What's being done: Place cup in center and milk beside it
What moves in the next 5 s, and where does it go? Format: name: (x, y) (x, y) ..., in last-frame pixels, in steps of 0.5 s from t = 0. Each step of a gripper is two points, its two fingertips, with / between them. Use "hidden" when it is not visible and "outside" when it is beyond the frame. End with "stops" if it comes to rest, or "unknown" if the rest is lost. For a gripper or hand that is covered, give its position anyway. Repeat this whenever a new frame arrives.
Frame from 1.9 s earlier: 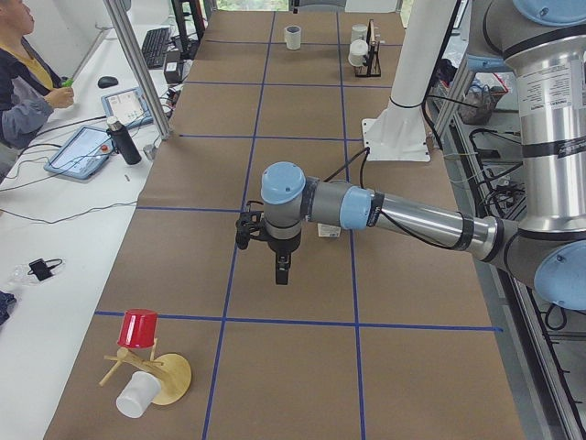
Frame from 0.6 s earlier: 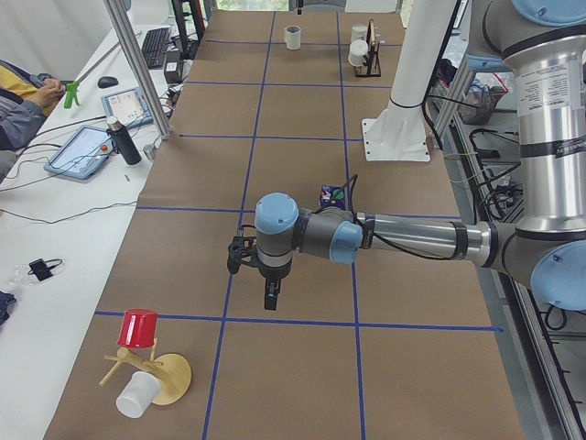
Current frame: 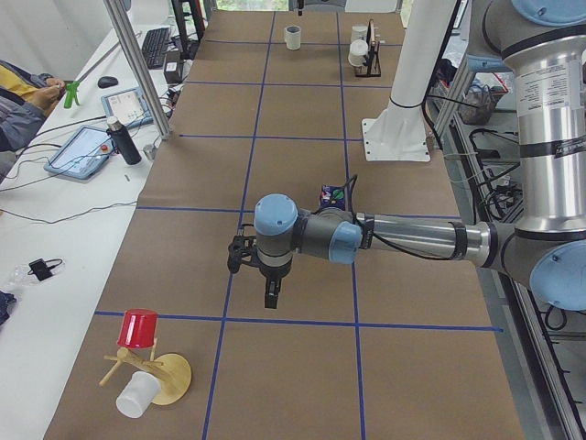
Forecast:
white mug: (293, 38) (293, 38) (293, 38) (293, 38) (292, 38) (290, 38) (280, 56) (276, 93) (275, 109) (273, 124) (275, 126)
left gripper: (270, 307)/(271, 300) (271, 306)/(272, 298) (271, 305)/(272, 297) (272, 303)/(273, 295) (270, 298)/(271, 290) (269, 292)/(270, 285) (269, 291)/(270, 285) (267, 290)/(268, 284) (268, 289)/(269, 282) (270, 285)/(271, 279) (279, 260)/(279, 254)
right gripper: (300, 16)/(300, 13) (298, 21)/(298, 18) (295, 26)/(295, 23) (293, 30)/(293, 27) (292, 30)/(292, 27) (291, 29)/(291, 27) (281, 47)/(281, 44) (279, 84)/(279, 80) (277, 99)/(278, 96) (276, 113)/(277, 110) (275, 111)/(280, 105)

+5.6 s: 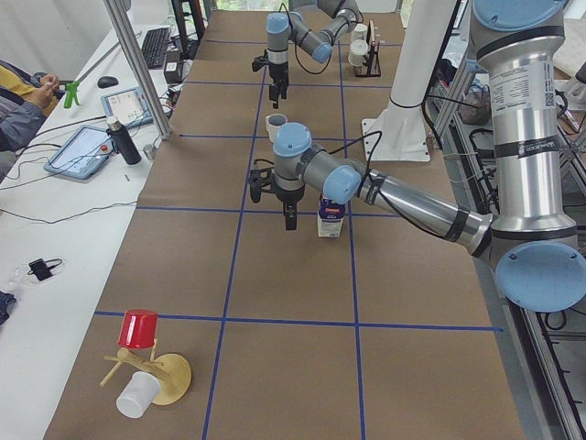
blue and white milk carton: (331, 212) (331, 212) (331, 212) (331, 212) (331, 212) (314, 196) (296, 180) (279, 163) (258, 142) (245, 128) (244, 129)
left gripper: (290, 229)/(290, 223) (318, 201)/(317, 195) (325, 196)/(324, 191) (328, 196)/(328, 191) (331, 196)/(331, 191) (315, 180)/(315, 175) (298, 164)/(297, 158) (280, 147)/(279, 141) (259, 126)/(259, 121) (246, 116)/(247, 111) (250, 126)/(252, 121)
right gripper: (275, 107)/(284, 99) (276, 98)/(285, 89) (277, 97)/(286, 88) (277, 97)/(286, 89) (277, 98)/(287, 89) (280, 80)/(287, 72) (282, 62)/(287, 55) (285, 44)/(287, 39) (290, 35)/(291, 30) (293, 28)/(293, 25) (291, 28)/(292, 24)

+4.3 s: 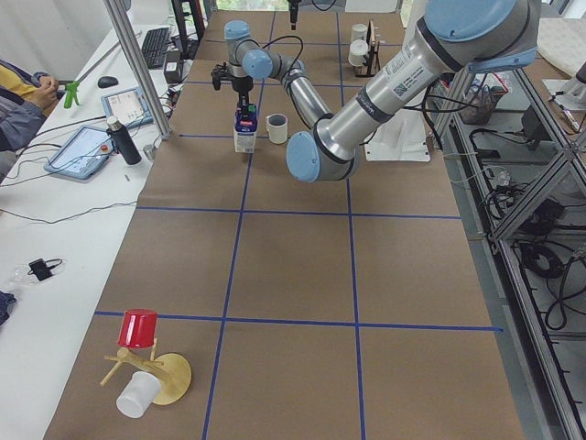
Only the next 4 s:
left gripper: (244, 112)/(245, 107) (249, 122)/(250, 117) (253, 133)/(255, 128) (258, 150)/(260, 144) (263, 217)/(264, 210) (265, 229)/(267, 223) (268, 240)/(269, 233) (268, 245)/(270, 238) (269, 254)/(271, 248)
right gripper: (293, 28)/(294, 25) (292, 28)/(293, 24) (290, 27)/(291, 23) (289, 26)/(290, 22) (288, 17)/(289, 13) (290, 14)/(291, 11) (291, 12)/(292, 9) (292, 19)/(293, 15) (293, 20)/(294, 16)

